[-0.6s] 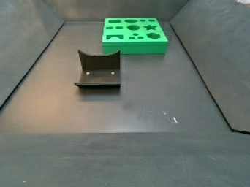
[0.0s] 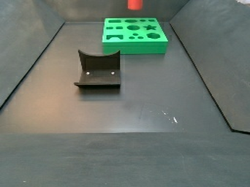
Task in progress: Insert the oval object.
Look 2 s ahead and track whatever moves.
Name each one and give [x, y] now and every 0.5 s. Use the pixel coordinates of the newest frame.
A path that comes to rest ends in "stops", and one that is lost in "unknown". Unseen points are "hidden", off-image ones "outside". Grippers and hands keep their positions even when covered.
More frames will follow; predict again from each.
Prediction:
red oval peg: [135, 4] [134, 9] [134, 11] [132, 11] [132, 12]

